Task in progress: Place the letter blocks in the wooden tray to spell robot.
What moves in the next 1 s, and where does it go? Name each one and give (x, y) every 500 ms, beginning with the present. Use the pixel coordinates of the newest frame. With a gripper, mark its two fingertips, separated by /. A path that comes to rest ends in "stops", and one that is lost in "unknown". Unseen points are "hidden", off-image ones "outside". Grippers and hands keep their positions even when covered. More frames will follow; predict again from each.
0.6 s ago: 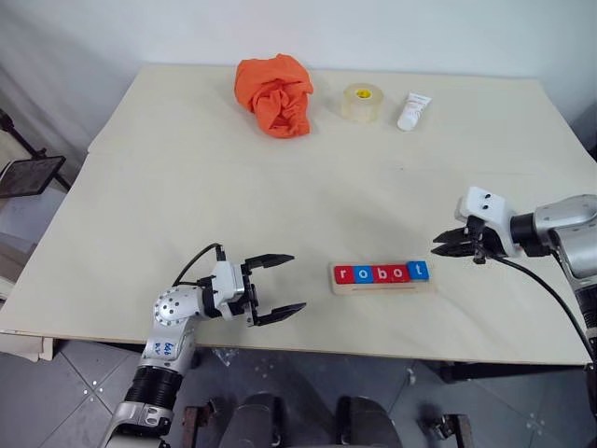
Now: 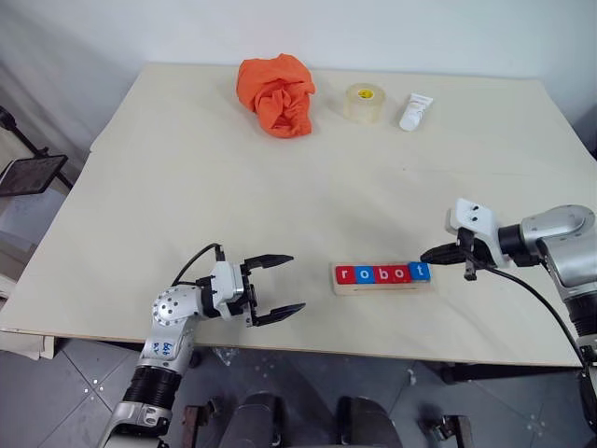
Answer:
left gripper: (305, 303)/(294, 258) (295, 293)/(282, 249) (283, 281)/(267, 239)
right gripper: (420, 257)/(420, 259) (439, 254)/(437, 271) (465, 245)/(459, 280)

